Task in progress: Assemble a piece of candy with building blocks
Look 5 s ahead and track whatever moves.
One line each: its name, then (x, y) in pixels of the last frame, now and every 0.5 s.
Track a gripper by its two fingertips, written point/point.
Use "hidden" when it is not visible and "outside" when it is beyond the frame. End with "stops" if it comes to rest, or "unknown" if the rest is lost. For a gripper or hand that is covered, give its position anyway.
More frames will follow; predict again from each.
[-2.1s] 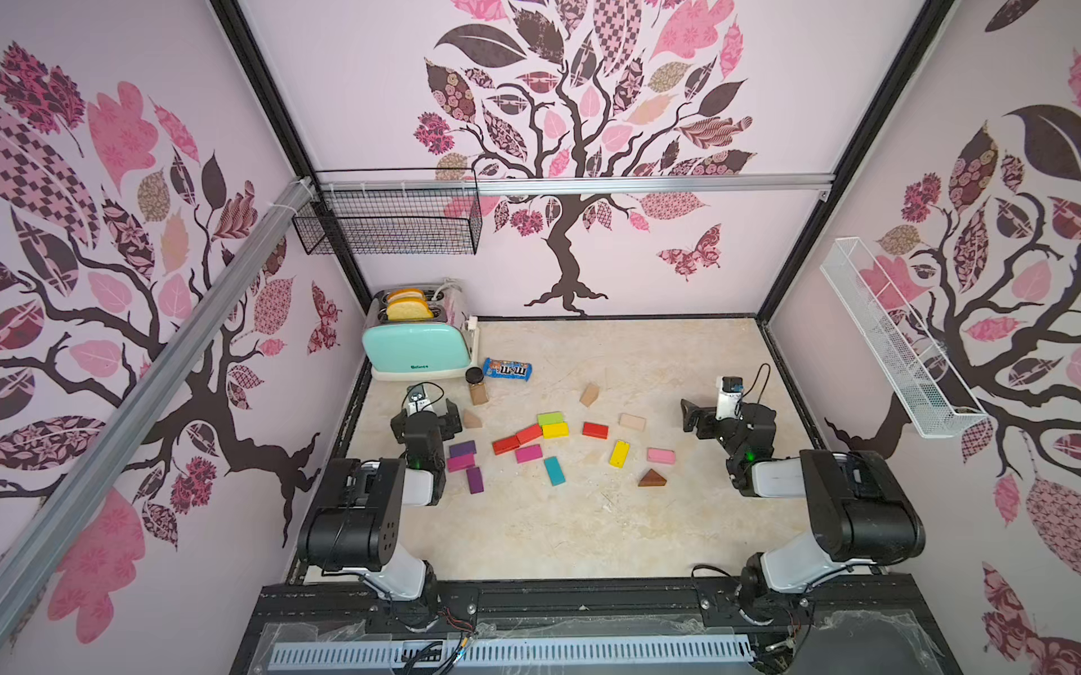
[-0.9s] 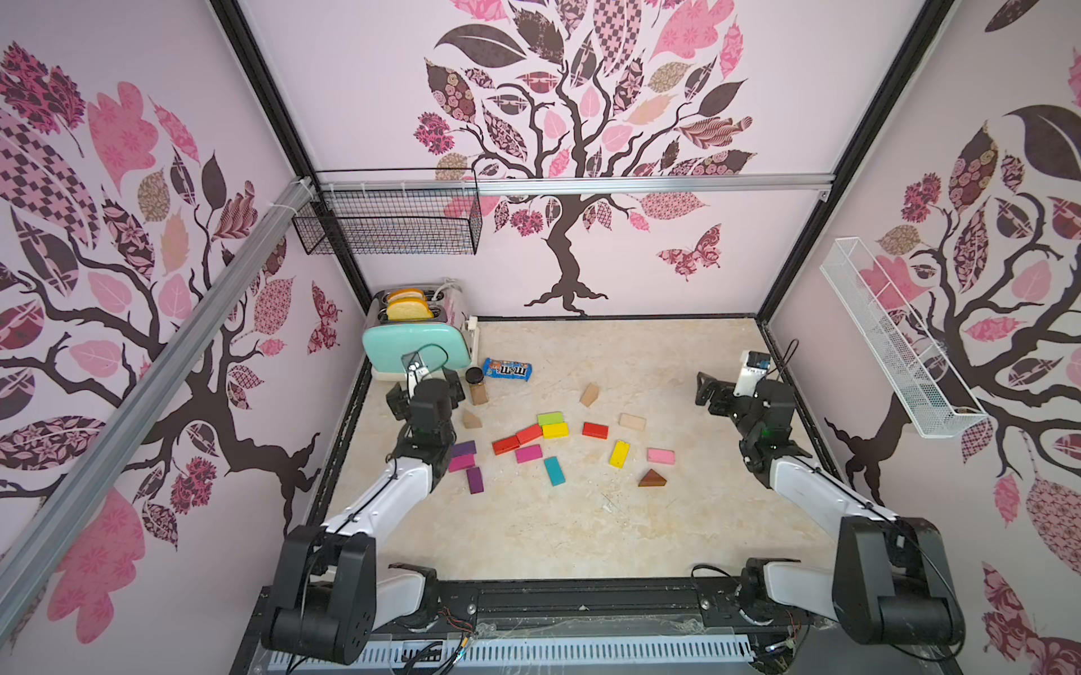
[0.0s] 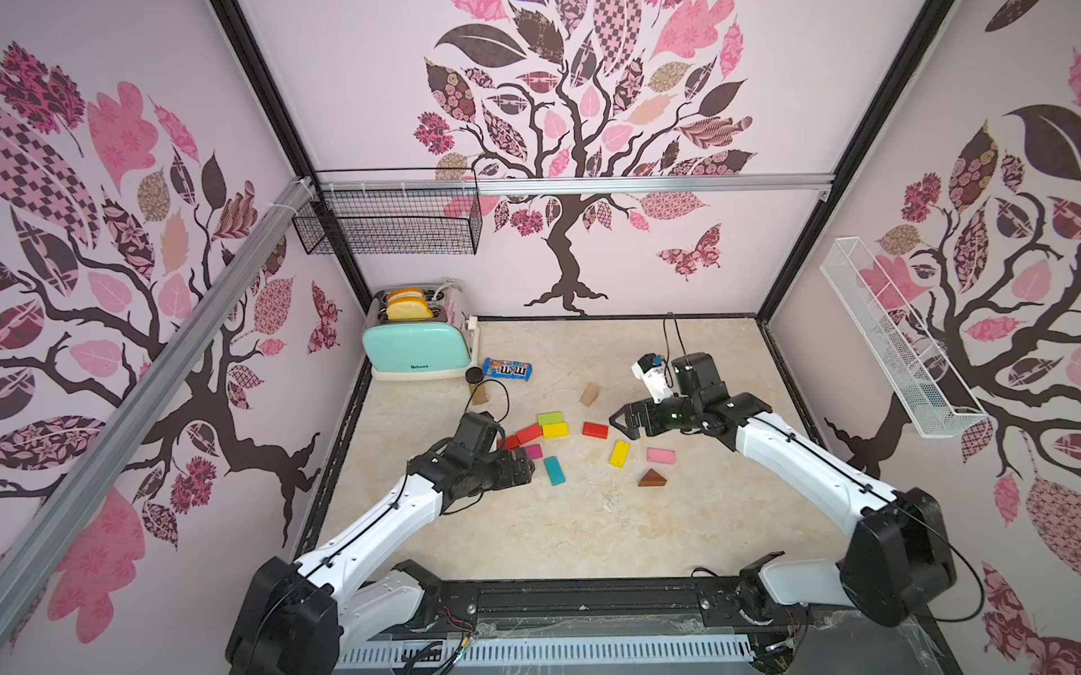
robot's left gripper: (495, 477)/(533, 467) (504, 468)/(542, 459) (458, 440)/(496, 427) (435, 457)/(472, 445) (444, 456)/(477, 445) (457, 447)/(480, 439) (482, 432)/(504, 425) (492, 437)/(514, 430) (475, 438)/(507, 430) (433, 466)/(467, 454) (447, 473)/(479, 461)
robot's right gripper: (610, 421)/(640, 411) (620, 472)/(649, 463) (610, 467)/(636, 457) (605, 463)/(629, 450) (603, 458)/(626, 444) (603, 455)/(628, 441) (605, 448)/(632, 435) (606, 449)/(634, 437) (609, 448)/(636, 435) (604, 454)/(631, 441) (597, 444)/(622, 432)

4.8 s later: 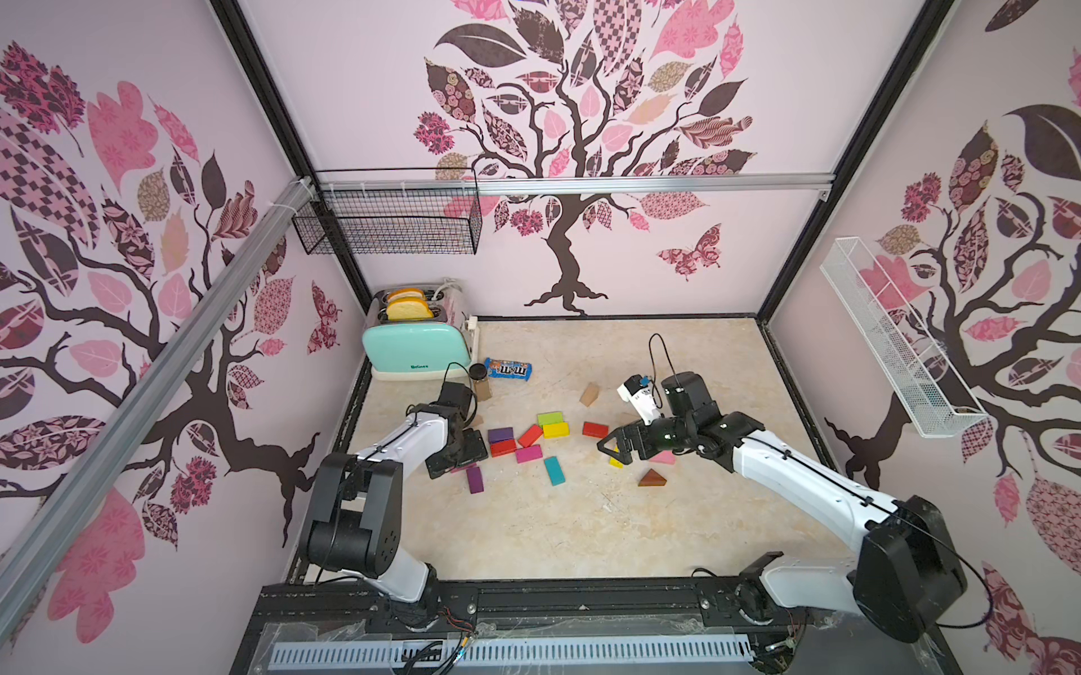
magenta rectangular block: (461, 462) hidden hidden hidden hidden hidden (502, 456) stops
lime green block: (551, 418) (551, 418) (551, 418) (551, 418) (551, 418) (551, 418) (551, 418) (548, 418) (540, 418) (531, 419) (527, 424)
robot's left gripper: (444, 469)/(478, 456) (452, 469)/(476, 460) (478, 474)/(502, 467) (490, 465)/(514, 458) (488, 466)/(520, 457) (489, 471)/(521, 460) (478, 473)/(509, 459) stops
robot's right gripper: (598, 447)/(623, 435) (595, 438)/(622, 426) (596, 438)/(622, 426) (597, 438)/(624, 425) (599, 437)/(626, 424) (570, 412)/(595, 397) (548, 420)/(570, 413) (542, 420)/(559, 415) (539, 422)/(551, 418) (532, 419)/(543, 414) (530, 425)/(540, 421)

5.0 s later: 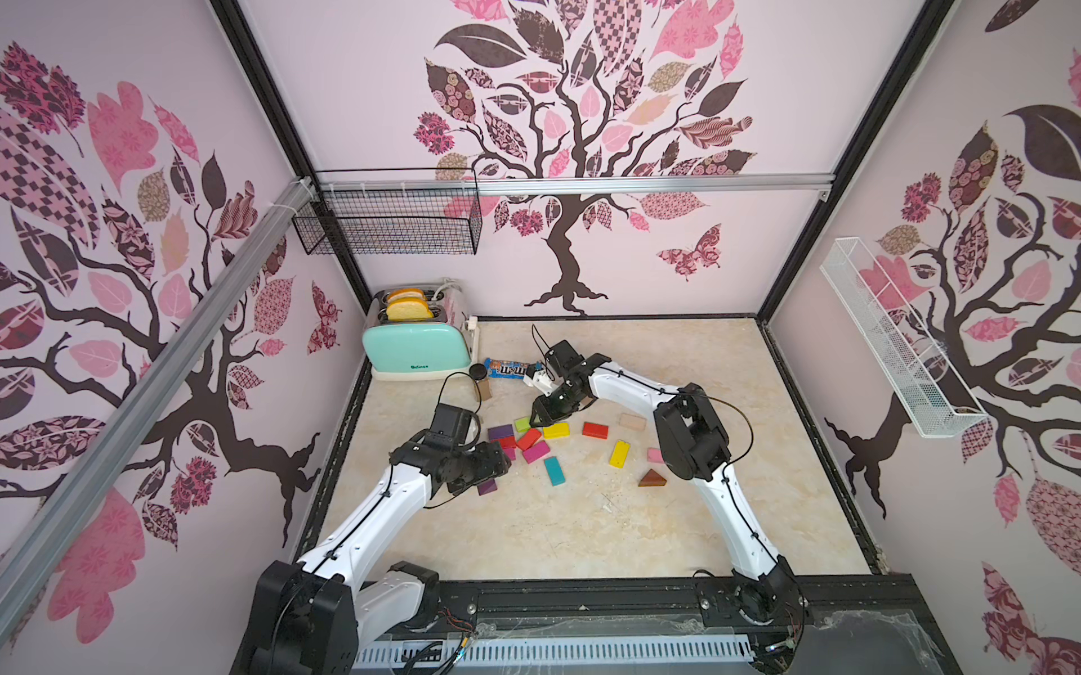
lime green block: (527, 424) (527, 424) (527, 424) (527, 424) (527, 424) (527, 424) (527, 422) (527, 422) (526, 427) (530, 436) (537, 443)
robot's left gripper: (479, 477)/(510, 463) (479, 477)/(509, 463) (478, 475)/(508, 461) (473, 475)/(504, 461) (471, 475)/(501, 460) (470, 476)/(500, 461) (475, 459)/(504, 444) (478, 432)/(503, 414) (477, 427)/(501, 409) (471, 437)/(495, 418) (472, 434)/(496, 416)
robot's right gripper: (530, 425)/(540, 421) (536, 427)/(547, 422) (546, 463)/(556, 456) (530, 473)/(542, 466) (522, 468)/(535, 461) (521, 465)/(535, 457) (515, 405)/(530, 397) (520, 407)/(534, 398) (520, 418)/(533, 407) (523, 429)/(535, 418) (532, 432)/(545, 422)

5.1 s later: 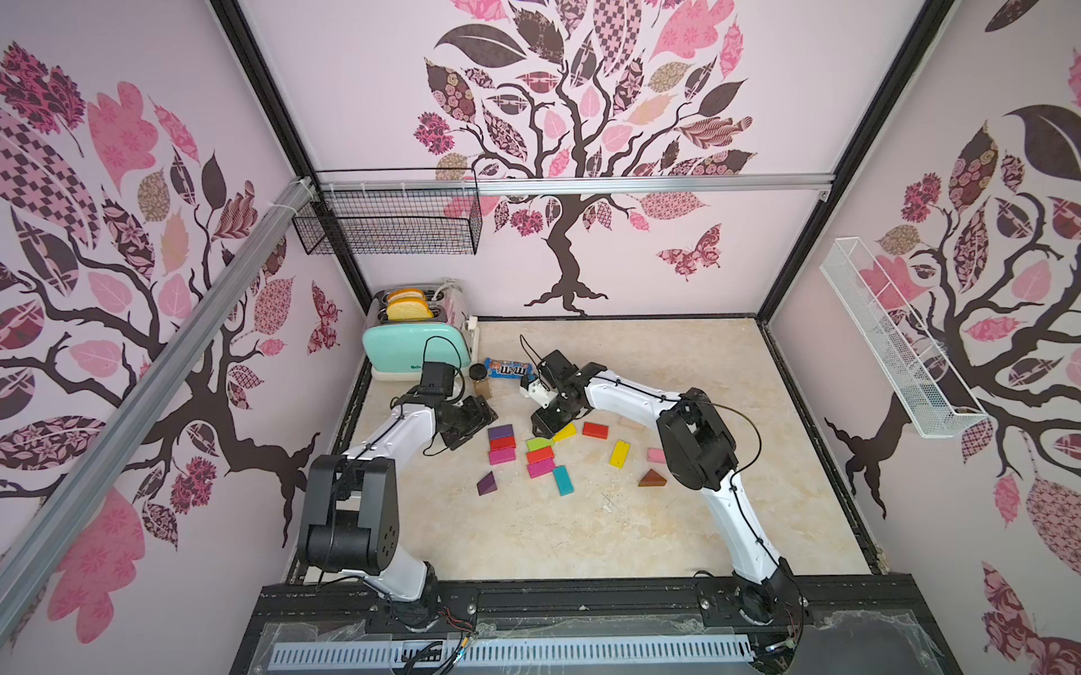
robot's left gripper: (472, 434)/(496, 416) (477, 420)/(504, 404) (491, 410)/(518, 397) (495, 410)/(522, 399) (494, 423)/(523, 416) (498, 433)/(527, 426) (511, 432)/(538, 425) (516, 435)/(543, 428) (504, 426)/(534, 420) (475, 469)/(510, 466) (472, 476)/(504, 478)
robot's right gripper: (535, 433)/(548, 423) (541, 434)/(555, 424) (577, 420)/(605, 405) (581, 433)/(609, 418) (586, 427)/(616, 412) (589, 425)/(618, 410) (591, 433)/(620, 418) (592, 431)/(620, 417) (593, 431)/(622, 417) (595, 443)/(624, 429) (592, 452)/(620, 439)

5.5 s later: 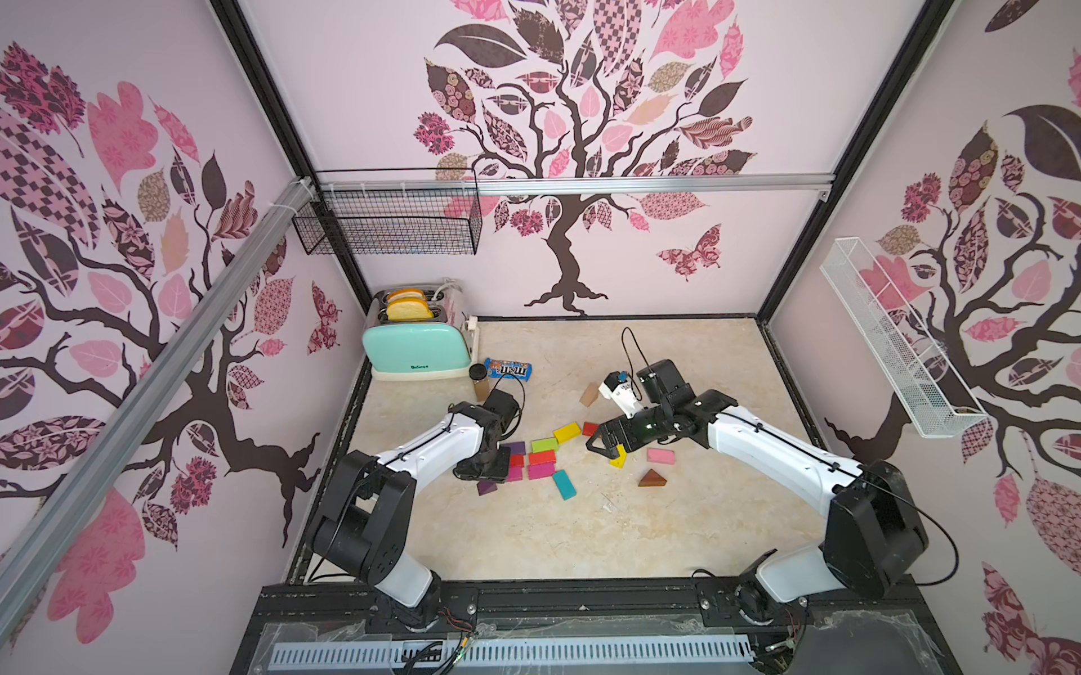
purple triangular block: (486, 483) (477, 482) (471, 468) (471, 462) (471, 461) (471, 461) (471, 461) (471, 461) (471, 461) (471, 461) hidden
robot's left gripper: (477, 476)/(497, 478) (475, 481)/(485, 481) (471, 467)/(478, 467) (462, 451)/(491, 451) (457, 428)/(488, 423) (465, 421)/(485, 417) (470, 429)/(486, 425) (515, 414)/(531, 408) (523, 422)/(538, 415) (519, 426)/(541, 414) (491, 448)/(517, 430)
robot's right gripper: (588, 445)/(615, 433) (586, 442)/(613, 429) (590, 440)/(618, 426) (594, 437)/(622, 422) (593, 436)/(622, 422) (593, 435)/(622, 422) (593, 435)/(622, 422) (599, 438)/(629, 423) stops

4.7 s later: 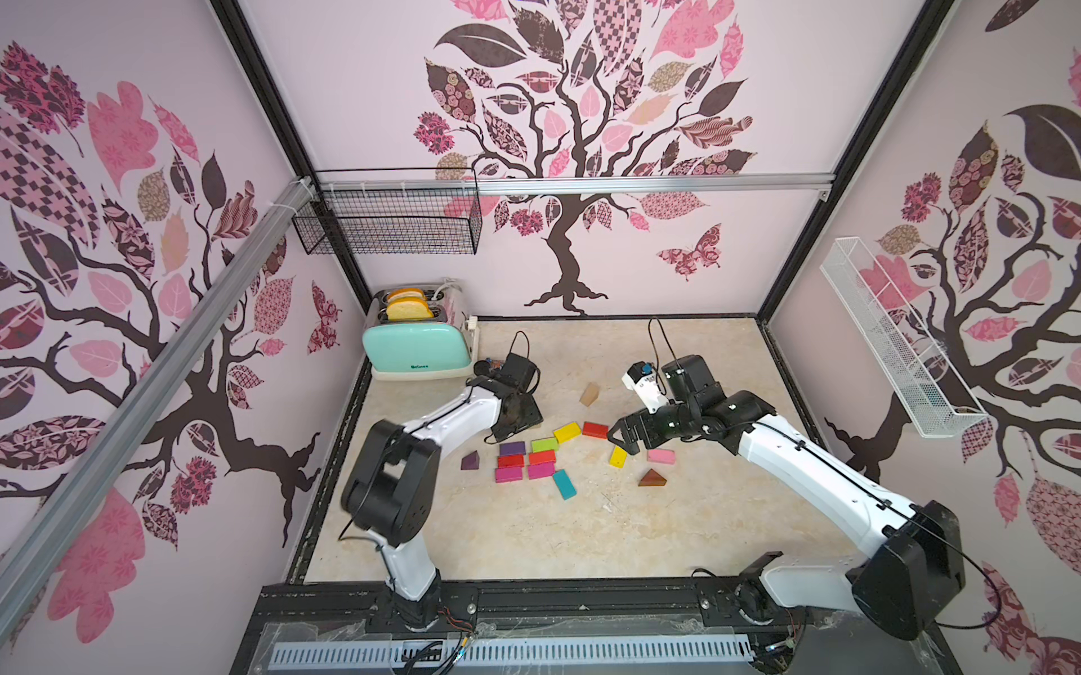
robot's left gripper: (508, 429)/(533, 417) (483, 459)/(507, 439) (488, 454)/(508, 433) (485, 445)/(502, 426) (485, 451)/(501, 431) (493, 450)/(507, 430) (498, 448)/(509, 428) (503, 447)/(515, 428) (501, 448)/(513, 428) (485, 445)/(509, 429) (502, 427)/(534, 421)
robot's right gripper: (608, 436)/(639, 421) (605, 437)/(635, 427) (608, 435)/(638, 424) (608, 434)/(639, 423) (606, 432)/(635, 422) (606, 433)/(636, 422) (606, 433)/(636, 422) (606, 433)/(636, 422) (607, 433)/(636, 422) (618, 450)/(648, 438) (620, 460)/(652, 447)

